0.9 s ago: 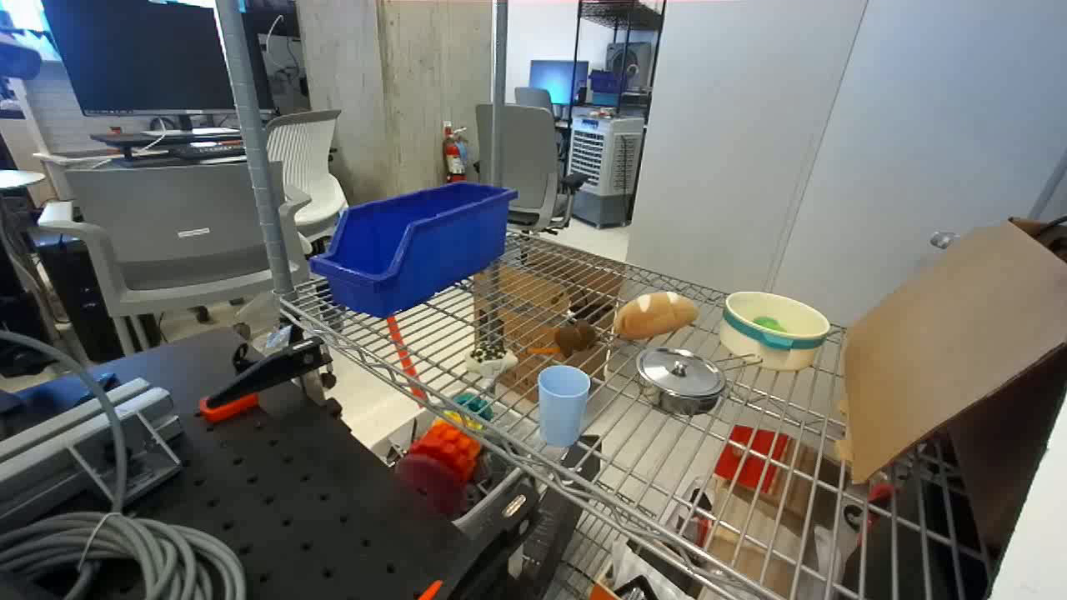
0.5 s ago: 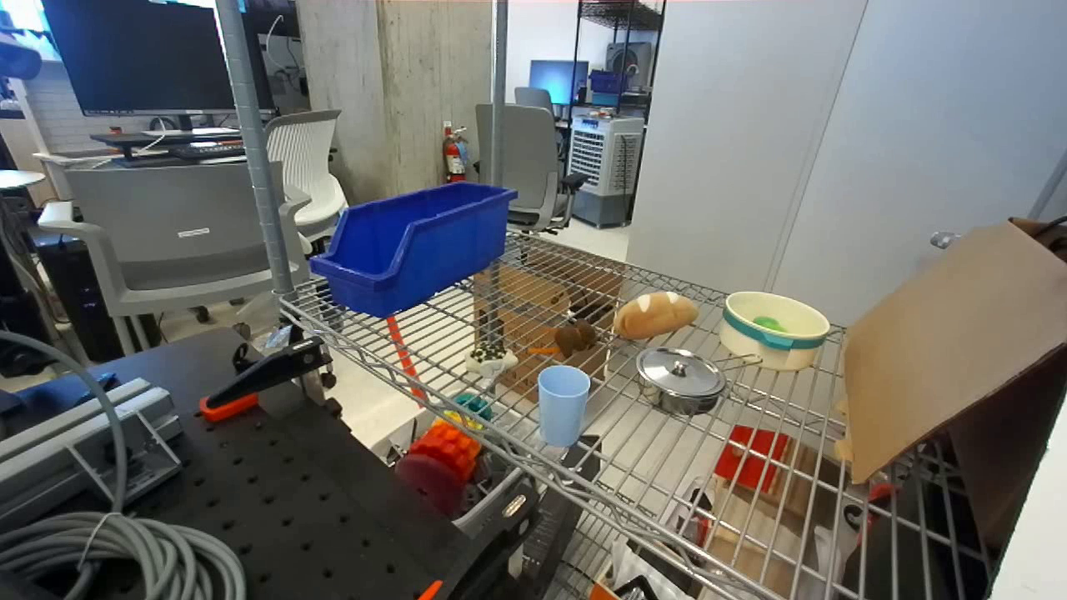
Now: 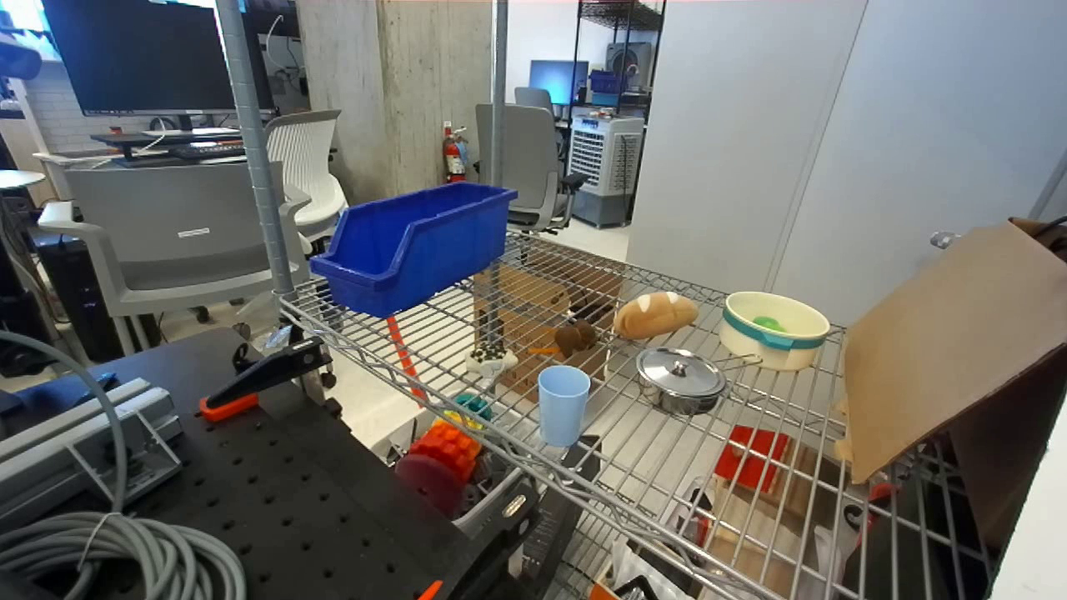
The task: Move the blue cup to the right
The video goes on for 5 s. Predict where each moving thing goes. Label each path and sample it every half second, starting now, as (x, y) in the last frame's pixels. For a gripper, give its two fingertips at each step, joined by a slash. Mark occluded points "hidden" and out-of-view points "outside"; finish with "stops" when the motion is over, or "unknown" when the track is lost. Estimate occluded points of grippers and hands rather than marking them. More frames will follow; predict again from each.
light blue plastic cup: (563, 405) (563, 405) (563, 405) (563, 405) (563, 405) (574, 404) (598, 401) (621, 398) (688, 417) (732, 442) (723, 470)
gripper: outside (560, 119)/(489, 111) (610, 317)/(551, 273) (600, 392)/(550, 342) (592, 390)/(547, 344) (584, 423)/(544, 379) (572, 434)/(551, 409) (602, 417)/(585, 393) (699, 454)/(682, 421) (732, 480)/(722, 444) (721, 507)/(716, 470)

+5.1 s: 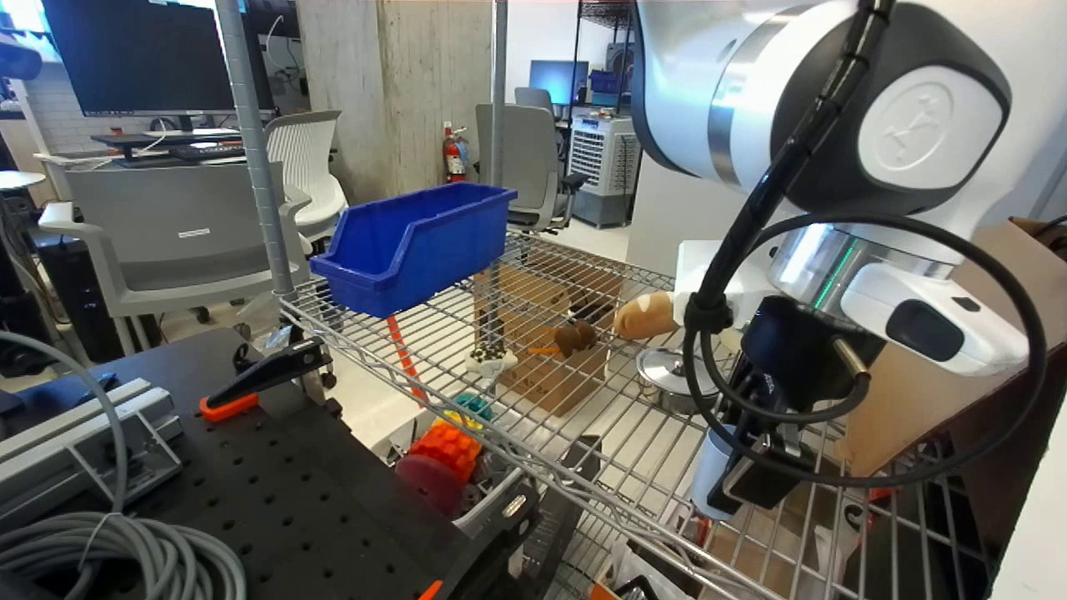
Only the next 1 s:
gripper: (719, 510)/(715, 474) (713, 517)/(712, 482) (699, 527)/(696, 466)

